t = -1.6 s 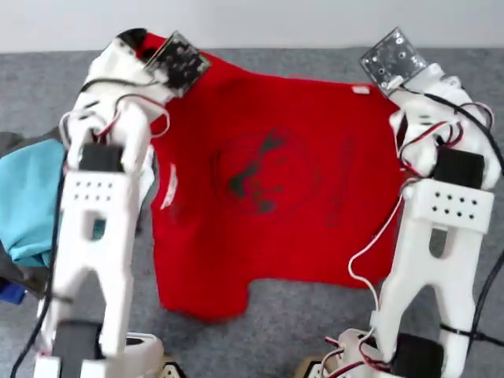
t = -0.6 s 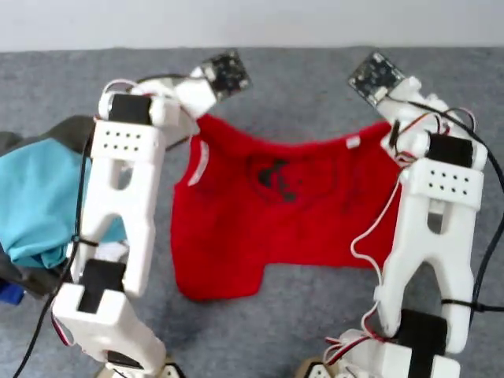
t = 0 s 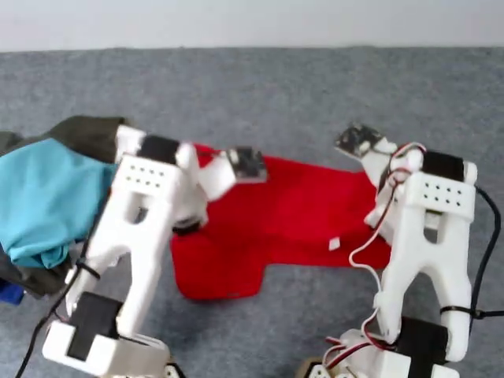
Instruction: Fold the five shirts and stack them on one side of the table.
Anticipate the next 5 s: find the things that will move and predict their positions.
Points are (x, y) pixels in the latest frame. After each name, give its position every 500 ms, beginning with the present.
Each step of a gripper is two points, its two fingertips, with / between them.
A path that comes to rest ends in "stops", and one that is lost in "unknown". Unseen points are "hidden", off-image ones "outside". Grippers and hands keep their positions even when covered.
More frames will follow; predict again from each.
red t-shirt: (283, 217) (282, 219) (281, 222) (280, 224) stops
left gripper: (185, 225)/(182, 229) (184, 248)/(180, 253) (182, 271)/(179, 276) (190, 250)/(180, 259) (201, 218)/(182, 232) (201, 174)/(182, 171) (197, 163)/(179, 157) (158, 150)/(137, 146) (71, 166)/(54, 168) (14, 193)/(3, 200) (13, 195)/(2, 202)
right gripper: (409, 229)/(413, 231) (413, 245)/(417, 247) (417, 260)/(421, 263) (410, 243)/(421, 247) (402, 218)/(420, 222) (383, 197)/(401, 194) (393, 195)/(411, 192) (373, 198)/(390, 196) (300, 229)/(315, 224) (241, 268)/(254, 260) (235, 276)/(248, 267)

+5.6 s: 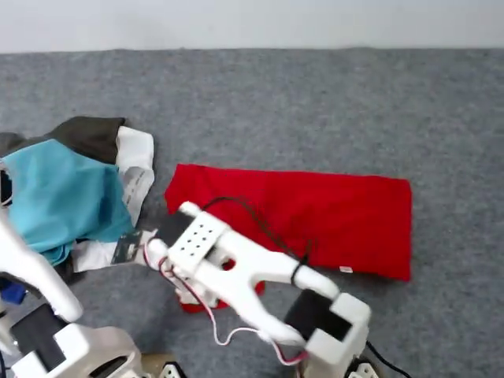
left gripper: (7, 198)/(1, 204) (2, 205)/(0, 212) (2, 205)/(0, 212) (2, 205)/(0, 212) (2, 205)/(0, 212) (9, 200)/(1, 207) (35, 213)/(20, 221) (66, 249)/(50, 259) (86, 281)/(71, 291) (93, 299)/(79, 309) (94, 300)/(80, 309)
right gripper: (201, 303)/(211, 289) (197, 295)/(202, 287) (202, 273)/(206, 267) (219, 239)/(222, 234) (239, 207)/(242, 202) (219, 218)/(227, 210) (242, 234)/(253, 223) (261, 227)/(274, 217) (277, 224)/(293, 215) (292, 228)/(308, 220) (295, 240)/(310, 231)

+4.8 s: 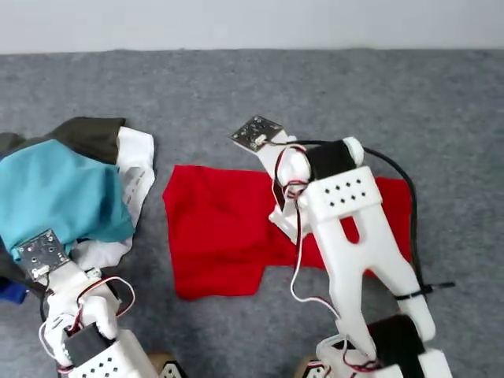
red t-shirt: (280, 226) (280, 226) (280, 226) (280, 226) (280, 226) (285, 222) (289, 218) stops
right gripper: (298, 232)/(313, 224) (280, 258)/(294, 247) (257, 287)/(267, 272) (233, 300)/(239, 285) (224, 287)/(226, 281) (232, 243)/(234, 238) (235, 209)/(237, 205) (219, 213)/(221, 208) (202, 217)/(206, 212) (209, 212)/(213, 207) (215, 208)/(220, 201)

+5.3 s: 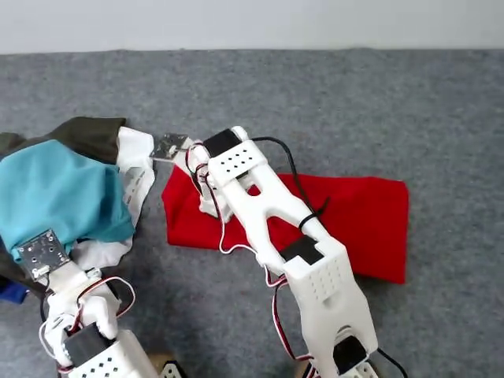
red t-shirt: (289, 218) (288, 220) (287, 220) (287, 220) (287, 220) (287, 220) (287, 220) (287, 220) (290, 221) (301, 221) (320, 218)
left gripper: (94, 300)/(80, 309) (94, 300)/(80, 309) (94, 300)/(80, 309) (94, 300)/(80, 309) (94, 301)/(80, 308) (87, 294)/(72, 301) (78, 286)/(63, 294) (66, 268)/(50, 278) stops
right gripper: (220, 205)/(224, 198) (228, 199)/(237, 190) (246, 203)/(259, 194) (268, 243)/(280, 236) (280, 226)/(295, 219) (329, 223)/(346, 219) (383, 222)/(403, 222) (381, 223)/(399, 226) (375, 225)/(386, 229) (390, 220)/(396, 223) (405, 202)/(410, 204)

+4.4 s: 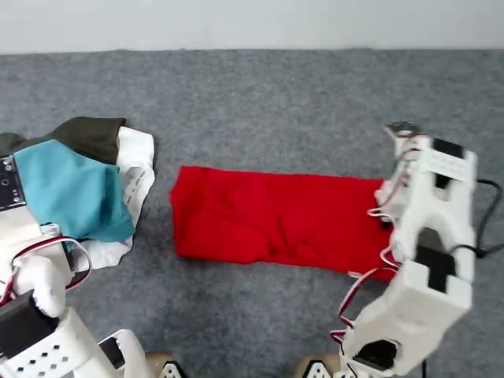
red t-shirt: (295, 221) (315, 219) (308, 218) (278, 217) (274, 216) (270, 214) (269, 215) stops
right gripper: (387, 225)/(392, 228) (401, 207)/(406, 209) (361, 197)/(366, 197) (286, 195)/(291, 192) (279, 183)/(284, 181) (272, 172)/(277, 169) (266, 184)/(271, 181) (259, 196)/(264, 192) (242, 221)/(248, 217) (217, 252)/(226, 244) (232, 191)/(244, 183)

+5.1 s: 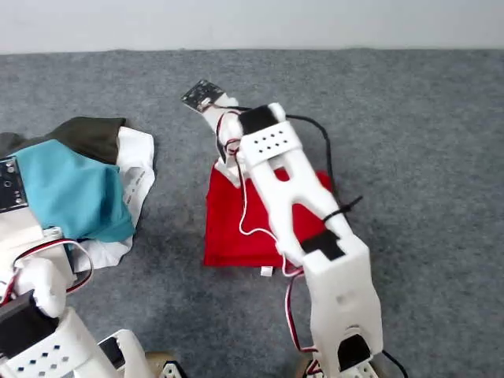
red t-shirt: (266, 216) (266, 216) (266, 216) (266, 216) (267, 217) (292, 221) (313, 218) (316, 187) stops
right gripper: (237, 175)/(249, 167) (228, 172)/(239, 164) (277, 175)/(292, 169) (306, 230)/(328, 224) (291, 252)/(328, 239) (326, 245)/(346, 241) (355, 228)/(362, 230) (360, 169)/(366, 170) (361, 148)/(379, 149) (344, 162)/(373, 169) (322, 182)/(363, 197)

